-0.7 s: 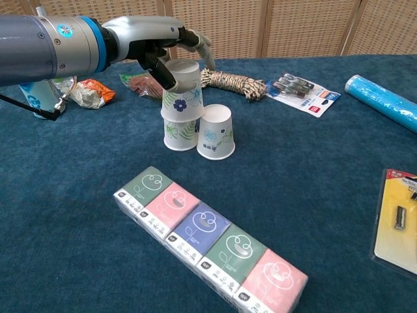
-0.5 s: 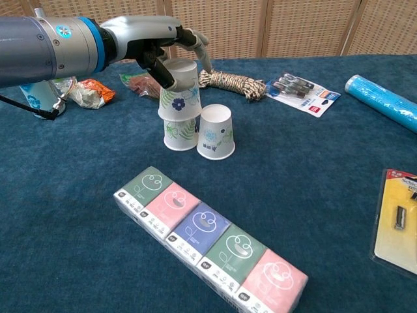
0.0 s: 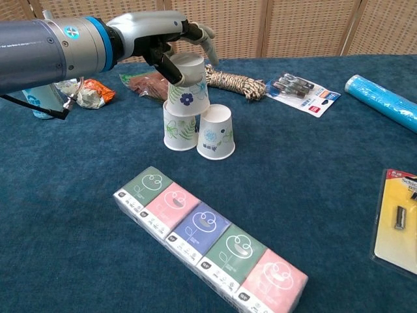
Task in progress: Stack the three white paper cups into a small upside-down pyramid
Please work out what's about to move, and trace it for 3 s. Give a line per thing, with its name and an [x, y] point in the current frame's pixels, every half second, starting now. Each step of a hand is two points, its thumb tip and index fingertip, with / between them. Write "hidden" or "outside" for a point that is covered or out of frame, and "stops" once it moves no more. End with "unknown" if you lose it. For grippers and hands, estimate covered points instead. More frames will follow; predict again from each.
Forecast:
five-fingered robot hand: [199, 78]/[216, 63] [197, 87]/[220, 56] [195, 59]/[218, 13] [73, 18]/[94, 0] outside outside outside

